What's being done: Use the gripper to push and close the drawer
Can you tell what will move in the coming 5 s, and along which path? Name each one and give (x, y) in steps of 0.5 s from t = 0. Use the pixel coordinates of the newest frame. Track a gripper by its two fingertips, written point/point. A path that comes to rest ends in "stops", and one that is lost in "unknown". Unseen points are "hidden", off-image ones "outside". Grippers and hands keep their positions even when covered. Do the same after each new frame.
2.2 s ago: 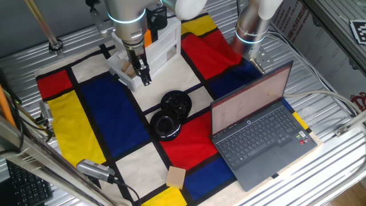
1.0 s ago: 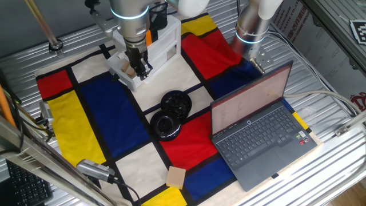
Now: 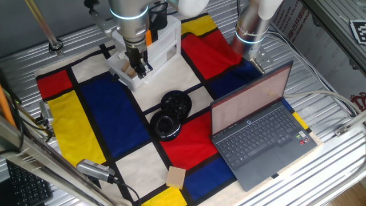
gripper: (141, 77)/(141, 77) (139, 78)/(139, 78) (117, 93)/(117, 93) (117, 97)/(117, 97) (115, 103)/(115, 103) (115, 102)/(115, 102) (117, 98)/(117, 98) (118, 96)/(118, 96) (121, 92)/(121, 92) stops

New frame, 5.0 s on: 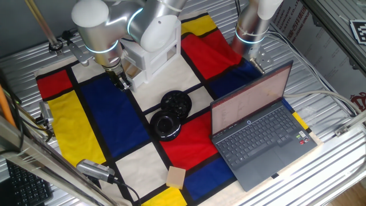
white plastic drawer: (135, 65) (136, 64) (136, 64) (136, 64) (136, 64) (137, 63) (139, 62) (140, 61) (141, 61) stops
gripper: (123, 91)/(123, 91) (126, 88)/(126, 88) (127, 88)/(127, 88) (127, 88)/(127, 88) (128, 87)/(128, 87) (129, 87)/(129, 87) (130, 86)/(130, 86) (131, 86)/(131, 86) (132, 85)/(132, 85) (134, 84)/(134, 84) (135, 84)/(135, 84)

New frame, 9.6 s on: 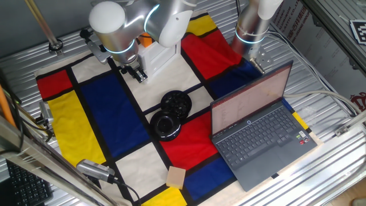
gripper: (140, 80)/(140, 80) (141, 80)/(141, 80) (142, 80)/(142, 80) (142, 80)/(142, 80) (142, 80)/(142, 80) (142, 80)/(142, 80) (143, 80)/(143, 80) (142, 80)/(142, 80) (132, 83)/(132, 83) (121, 86)/(121, 86) (118, 87)/(118, 87)

